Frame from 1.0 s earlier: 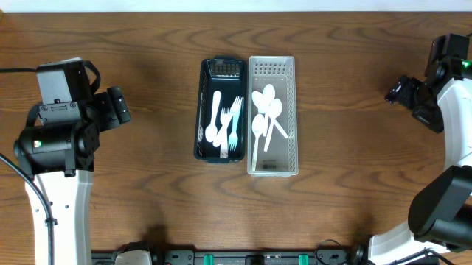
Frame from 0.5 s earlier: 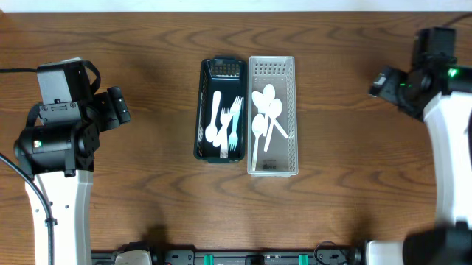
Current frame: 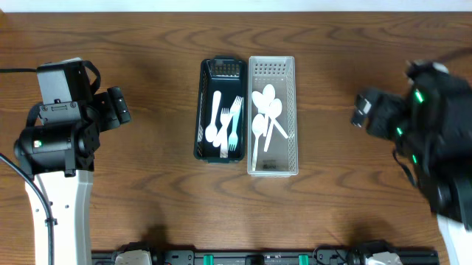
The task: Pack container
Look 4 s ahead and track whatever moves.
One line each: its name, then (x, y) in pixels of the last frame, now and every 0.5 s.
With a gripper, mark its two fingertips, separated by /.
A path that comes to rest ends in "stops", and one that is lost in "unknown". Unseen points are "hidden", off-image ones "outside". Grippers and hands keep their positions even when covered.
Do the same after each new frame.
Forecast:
robot's left gripper: (67, 115)/(113, 101) (67, 115)/(113, 101) (67, 115)/(113, 101) (67, 115)/(113, 101) (67, 115)/(113, 101) (72, 131)/(122, 119) (97, 158)/(136, 143) (110, 169)/(145, 154) (112, 171)/(146, 156)
robot's right gripper: (362, 93)/(406, 108) (362, 141)/(403, 151) (349, 163)/(386, 171) stops

